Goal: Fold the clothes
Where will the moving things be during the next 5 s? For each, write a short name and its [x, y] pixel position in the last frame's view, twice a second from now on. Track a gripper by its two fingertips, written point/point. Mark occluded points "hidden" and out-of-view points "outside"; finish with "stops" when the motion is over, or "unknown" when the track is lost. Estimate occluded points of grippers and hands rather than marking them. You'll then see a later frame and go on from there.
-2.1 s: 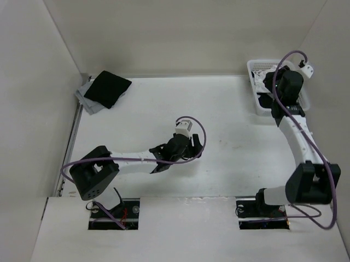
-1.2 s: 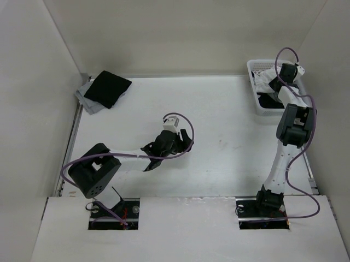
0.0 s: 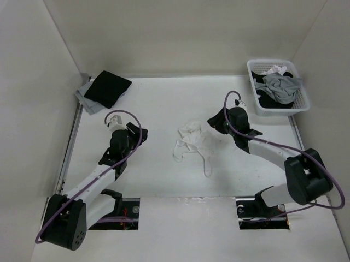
white tank top: [195, 141] [196, 140] [197, 140] [197, 140] [195, 140] [184, 146] [178, 153] [191, 145] [187, 144] [191, 138] [195, 134]
robot's left gripper: [140, 134]/[147, 130] [179, 152]/[185, 154] [174, 158]/[180, 160] [176, 158]/[177, 159] [174, 151]/[175, 151] [135, 89]/[136, 90] [131, 88]/[133, 89] [147, 101]/[148, 100] [137, 81]/[138, 81] [137, 84]/[139, 84] [154, 89]/[155, 88]
robot's right gripper: [208, 120]/[212, 123] [214, 147]/[215, 147] [213, 169]/[218, 171] [211, 170]/[216, 172] [211, 170]/[211, 170] [244, 102]/[244, 102] [239, 107]/[239, 107] [223, 93]/[223, 93] [251, 90]/[251, 90] [239, 94]/[239, 94] [227, 67]/[227, 67]

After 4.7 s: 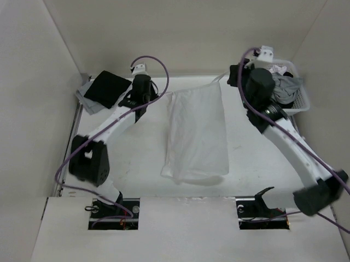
white tank top: [196, 134] [194, 135] [191, 136] [190, 137] [189, 138] [188, 138] [188, 137] [192, 130] [178, 136] [183, 80] [180, 125]
robot's left gripper: [152, 90]/[154, 89] [159, 109]/[162, 109] [155, 160]/[161, 160] [161, 166]/[163, 166] [154, 160]/[155, 159] [152, 163]/[153, 163] [153, 159]/[154, 158] [132, 104]/[133, 104] [136, 92]/[137, 91] [131, 67]/[132, 66] [138, 145]/[139, 144]
robot's right gripper: [229, 66]/[229, 66] [217, 98]/[217, 98] [215, 150]/[217, 151] [218, 155]/[221, 156] [218, 163]/[223, 165] [221, 169]/[223, 170] [219, 161]/[219, 161] [258, 117]/[258, 117] [224, 93]/[224, 93] [225, 62]/[225, 62] [212, 158]/[212, 158]

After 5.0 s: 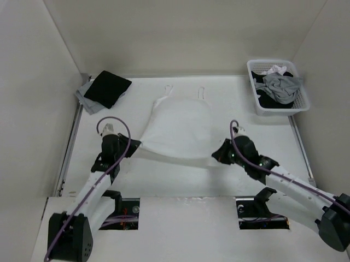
white tank top: [179, 127] [176, 144] [177, 138] [178, 127] [178, 127] [178, 127] [178, 129] [174, 161] [178, 152] [180, 145] [180, 148]
robot's left gripper: [139, 142]/[139, 141] [138, 154]/[139, 153] [140, 114]/[141, 113] [141, 112]/[144, 108] [139, 134]/[143, 129] [142, 138]/[145, 135] [143, 137]/[144, 136] [132, 130]/[133, 130] [140, 132]/[141, 131] [144, 123]/[145, 122] [142, 150]/[143, 150]
robot's right gripper: [212, 154]/[212, 154] [206, 176]/[206, 176] [216, 119]/[216, 119] [213, 110]/[216, 113] [211, 146]/[214, 147] [206, 145]/[210, 147] [207, 145]/[207, 145] [216, 144]/[216, 144] [214, 133]/[214, 133] [215, 132]/[215, 132] [214, 153]/[214, 153]

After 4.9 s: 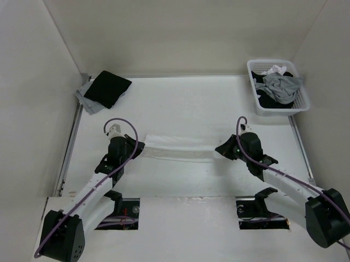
white tank top: [179, 148] [180, 150] [180, 150] [180, 150] [180, 150] [180, 150] [188, 151] [185, 151] [180, 151] stops
robot's left gripper: [142, 144]/[143, 143] [140, 155]/[142, 153] [147, 149]/[149, 147] [145, 147]/[148, 145] [146, 147]/[148, 146] [146, 147]/[149, 145] [151, 148]/[154, 146] [155, 145]/[158, 144] [151, 143]/[153, 141] [159, 149]/[162, 148] [162, 152]/[165, 151]
robot's right gripper: [215, 149]/[215, 149] [211, 161]/[214, 162] [211, 153]/[212, 154] [212, 151]/[218, 154] [214, 148]/[221, 152] [212, 153]/[213, 154] [222, 147]/[222, 147] [204, 141]/[204, 141] [170, 138]/[171, 138] [175, 146]/[175, 146] [174, 151]/[178, 152]

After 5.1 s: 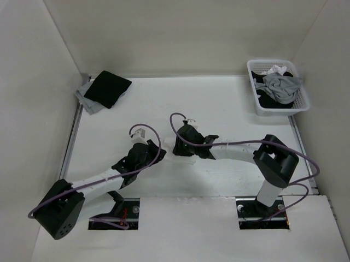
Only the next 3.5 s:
robot's left gripper: [162, 152]/[165, 151] [161, 151]/[163, 151] [160, 149]/[163, 148] [166, 139]/[168, 138] [167, 134]/[169, 133] [163, 124]/[166, 122] [140, 138]/[147, 135] [134, 146]/[142, 142]
robot's right gripper: [174, 151]/[178, 152] [171, 146]/[172, 146] [169, 127]/[173, 127] [180, 139]/[180, 139] [188, 151]/[188, 151] [188, 146]/[192, 147] [221, 119]/[226, 122] [223, 126]/[229, 129]

